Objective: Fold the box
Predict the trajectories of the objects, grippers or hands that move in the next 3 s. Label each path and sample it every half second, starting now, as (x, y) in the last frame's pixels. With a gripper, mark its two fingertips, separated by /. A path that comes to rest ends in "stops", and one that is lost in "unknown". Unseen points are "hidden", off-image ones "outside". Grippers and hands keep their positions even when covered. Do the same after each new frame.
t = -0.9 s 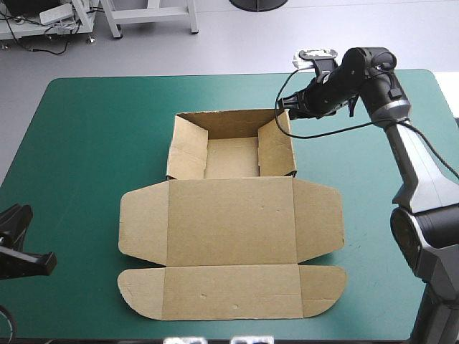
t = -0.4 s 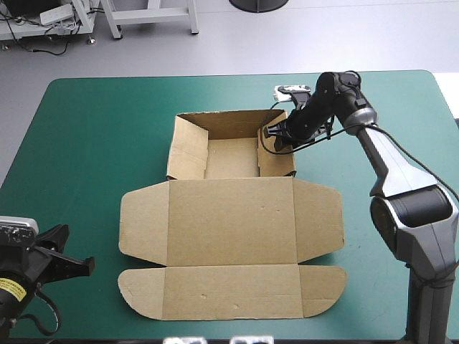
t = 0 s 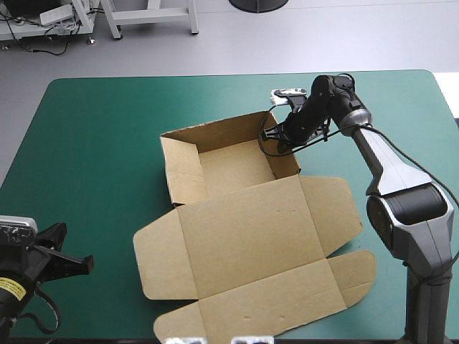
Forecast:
open brown cardboard box: (251, 230) (271, 203) (365, 153) (371, 189) (375, 210) stops
right gripper: (280, 151)/(286, 151) (300, 121)/(305, 120) (435, 86)/(441, 86) (441, 140)/(447, 141) (442, 175)/(453, 176) (439, 173)/(456, 174) (448, 149)/(458, 152)

